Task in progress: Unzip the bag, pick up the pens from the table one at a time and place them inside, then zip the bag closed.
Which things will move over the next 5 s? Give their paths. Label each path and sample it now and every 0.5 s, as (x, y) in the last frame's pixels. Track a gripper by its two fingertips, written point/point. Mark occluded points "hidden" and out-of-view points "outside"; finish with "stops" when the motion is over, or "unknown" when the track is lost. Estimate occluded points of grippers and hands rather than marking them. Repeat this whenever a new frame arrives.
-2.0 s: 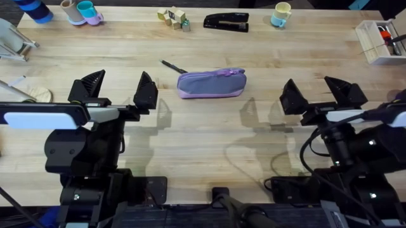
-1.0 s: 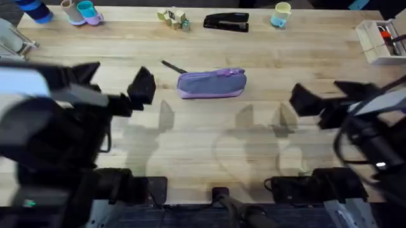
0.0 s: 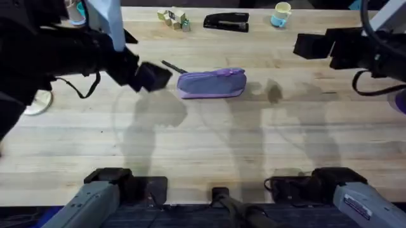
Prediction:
robot's left gripper: (138, 40)/(166, 65) (150, 43)/(172, 73) (164, 54)/(180, 80) (181, 65)/(189, 88) (189, 76)/(189, 76) stops
robot's right gripper: (301, 39)/(338, 38) (300, 42)/(337, 40) (293, 49)/(327, 46) (286, 48)/(316, 48) (287, 44)/(310, 59) (258, 54)/(282, 62) (231, 67)/(259, 56) (230, 61)/(257, 44) (228, 74)/(245, 43) (225, 86)/(236, 53) (225, 93)/(232, 62)

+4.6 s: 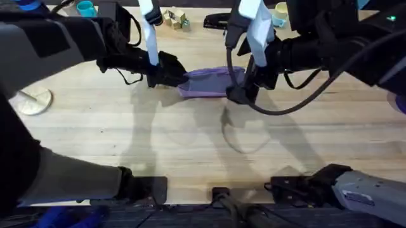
robot's right gripper: (225, 86)/(236, 54) (225, 94)/(231, 63) (222, 92)/(226, 61) (223, 79)/(225, 66) (225, 71)/(225, 71) (223, 71)/(223, 71) (220, 73)/(220, 73) (213, 65)/(213, 65) (186, 71)/(186, 71) (175, 71)/(176, 68) (191, 81)/(199, 53)

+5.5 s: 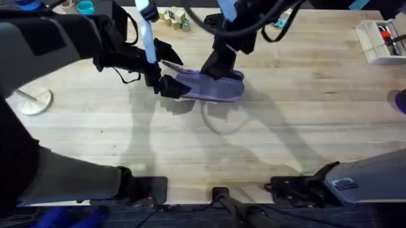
robot's left gripper: (184, 64)/(192, 86) (154, 47)/(169, 71) (144, 46)/(161, 70) (144, 46)/(161, 71) (144, 46)/(161, 71) (144, 46)/(161, 71) (144, 46)/(161, 71) (144, 46)/(161, 71) (144, 46)/(161, 71) (140, 48)/(158, 72) (116, 54)/(138, 72)
robot's right gripper: (202, 68)/(212, 37) (215, 65)/(226, 33) (222, 55)/(227, 39) (222, 55)/(222, 55) (217, 73)/(217, 73) (212, 77)/(212, 77) (211, 91)/(212, 68) (210, 89)/(213, 67) (196, 55)/(212, 34) (177, 41)/(194, 19) (156, 53)/(173, 33)

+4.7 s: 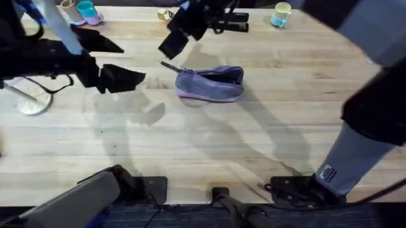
black pen: (176, 69) (176, 69) (176, 69) (177, 67) (196, 55) (215, 43) (232, 34) (240, 62) (230, 80) (217, 81) hidden
robot's left gripper: (125, 51)/(146, 71) (116, 54)/(137, 72) (116, 55)/(138, 73) stops
robot's right gripper: (165, 49)/(182, 27) (156, 54)/(173, 34) (166, 68)/(178, 55) (171, 57)/(171, 57) (161, 24)/(161, 24) (191, 29)/(191, 28) (206, 24)/(206, 24) (234, 54)/(234, 54) (232, 81)/(232, 81) (220, 79)/(220, 79) (199, 77)/(199, 76)

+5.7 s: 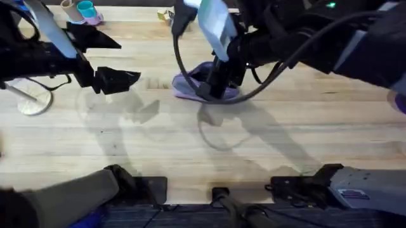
robot's left gripper: (121, 46)/(139, 70) (134, 55)/(146, 76) (155, 58)/(163, 81) (157, 60)/(164, 84) (157, 60)/(164, 84) (157, 60)/(164, 84) (157, 60)/(164, 84) (157, 60)/(164, 84) (157, 60)/(164, 84) (158, 60)/(164, 84) (178, 66)/(181, 89)
robot's right gripper: (198, 85)/(210, 54) (189, 71)/(214, 52) (187, 68)/(214, 55) (184, 63)/(214, 54) (176, 53)/(206, 45) (173, 61)/(201, 50) (169, 70)/(192, 61) (177, 70)/(185, 67) (180, 69)/(180, 69) (179, 63)/(179, 63) (180, 64)/(180, 64)

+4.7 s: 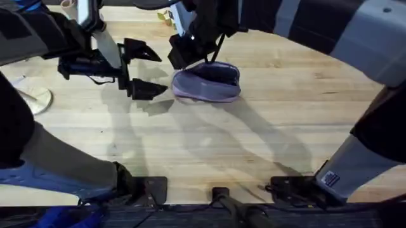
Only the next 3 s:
robot's left gripper: (161, 60)/(167, 85) (181, 64)/(184, 87) (185, 73)/(185, 73) (186, 73)/(186, 73) (188, 73)/(188, 73) (189, 74)/(189, 74) (184, 63)/(187, 83)
robot's right gripper: (180, 64)/(180, 64) (180, 64)/(180, 64) (185, 62)/(185, 62) (221, 64)/(221, 64) (250, 60)/(250, 60) (254, 75)/(256, 75) (265, 46)/(298, 50)

